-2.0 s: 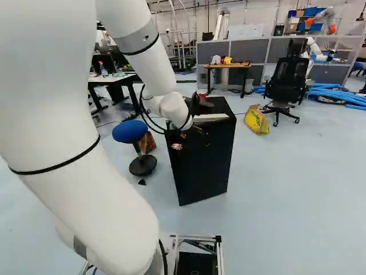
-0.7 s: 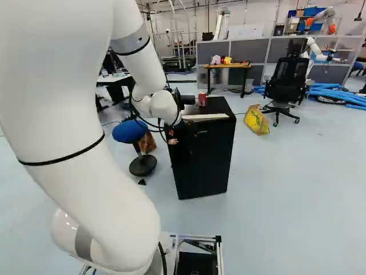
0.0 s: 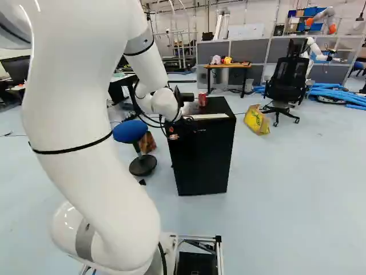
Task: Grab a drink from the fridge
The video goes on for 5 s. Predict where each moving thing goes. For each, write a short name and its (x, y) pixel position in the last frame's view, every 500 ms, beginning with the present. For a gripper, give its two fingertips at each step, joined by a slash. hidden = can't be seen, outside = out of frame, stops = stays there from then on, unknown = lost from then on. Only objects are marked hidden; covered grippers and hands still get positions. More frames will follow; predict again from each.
black two-finger gripper: (180, 128)/(196, 126) (180, 126)/(195, 124) (180, 125)/(195, 124) (179, 126)/(195, 125) (178, 129)/(195, 128) (179, 127)/(195, 127) (180, 119)/(197, 120) (179, 109)/(196, 111) (185, 105)/(201, 107) (190, 103)/(205, 105) (194, 102)/(209, 103)

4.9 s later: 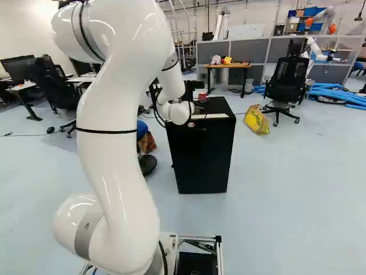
red soda can: (202, 99) (202, 99) (202, 99) (203, 99) (203, 99) (203, 98) (204, 96) (202, 93) (202, 91) (201, 91) (198, 92)
black two-finger gripper: (193, 103)/(208, 104) (196, 100)/(210, 101) (198, 99)/(212, 100) (198, 98)/(212, 99) (198, 98)/(211, 99) (198, 98)/(209, 99) (198, 96)/(209, 97) (198, 93)/(208, 94) (197, 91)/(208, 92) (196, 91)/(207, 92) (193, 92)/(204, 93)

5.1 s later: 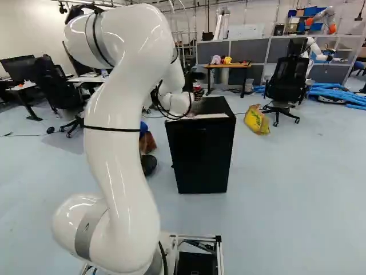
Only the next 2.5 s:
red soda can: (197, 93) (191, 98) (183, 106) (174, 116) (169, 126) (168, 133)
black two-finger gripper: (192, 92)/(203, 93) (185, 96)/(197, 97) (178, 103)/(190, 105) (169, 113)/(182, 115) (163, 123)/(177, 125) (160, 131)/(176, 132)

